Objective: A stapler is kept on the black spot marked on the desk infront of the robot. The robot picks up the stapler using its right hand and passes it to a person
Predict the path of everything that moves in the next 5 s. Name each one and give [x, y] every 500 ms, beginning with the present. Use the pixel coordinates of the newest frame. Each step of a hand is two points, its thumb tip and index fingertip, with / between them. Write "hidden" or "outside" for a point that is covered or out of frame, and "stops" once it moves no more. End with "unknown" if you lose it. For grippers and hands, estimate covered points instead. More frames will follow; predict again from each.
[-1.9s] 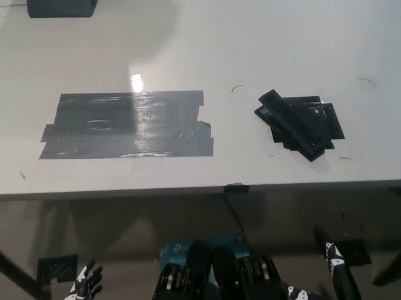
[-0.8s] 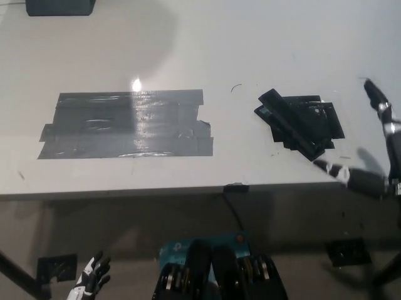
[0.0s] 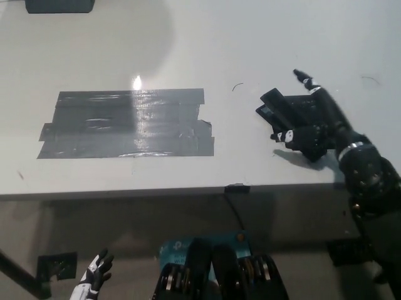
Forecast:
left robot hand: [97, 270]/[106, 249] [98, 268]/[106, 247] [99, 266]/[107, 244] [100, 262]/[108, 240] [101, 259]/[109, 238] [102, 254]/[110, 232] [104, 250]/[112, 227] [104, 249]/[112, 227] [104, 249]/[112, 227] [104, 248]/[112, 226] [105, 242]/[113, 220]
right robot hand: [271, 137]/[294, 70] [268, 143]/[287, 82] [270, 134]/[287, 73] [271, 136]/[288, 77] [278, 132]/[294, 83] [280, 113]/[296, 74] [309, 68]/[311, 47] [285, 67]/[302, 29] [268, 110]/[285, 52] [273, 125]/[292, 67] [257, 115]/[265, 90]

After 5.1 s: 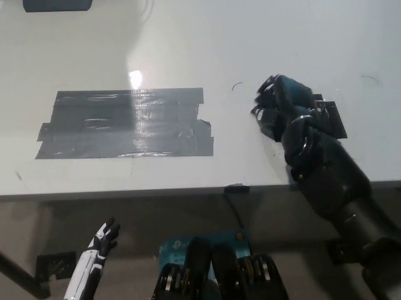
black stapler: [289, 119] [290, 121] [292, 117] [293, 103] [284, 82] [260, 77] [240, 74] [235, 72] [233, 47] [210, 26] hidden
left robot hand: [105, 240]/[113, 218] [106, 234]/[114, 212] [106, 232]/[114, 210] [106, 227]/[115, 206] [107, 228]/[115, 206] [109, 230]/[123, 214] [113, 232]/[133, 221] [120, 234]/[141, 226] [129, 236]/[151, 231] [134, 239]/[155, 236] [136, 239]/[157, 236]
right robot hand: [252, 112]/[258, 96] [255, 109]/[263, 84] [271, 87]/[286, 73] [296, 44]/[305, 25] [282, 24]/[284, 9] [257, 34]/[261, 21] [237, 33]/[239, 23] [234, 29]/[232, 21] [239, 7]/[242, 4] [219, 0]/[241, 0] outside
human hand: outside outside outside outside outside [223, 20]/[224, 51] [250, 55]/[249, 89] [257, 59]/[254, 92] [258, 43]/[250, 70] [243, 31]/[226, 50] outside

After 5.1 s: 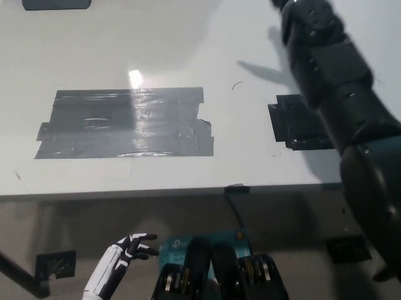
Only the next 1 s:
left robot hand: [137, 239]/[157, 236] [137, 243]/[145, 229] [133, 254]/[139, 240]
right robot hand: outside [256, 6]/[301, 0] [292, 143]/[336, 104]

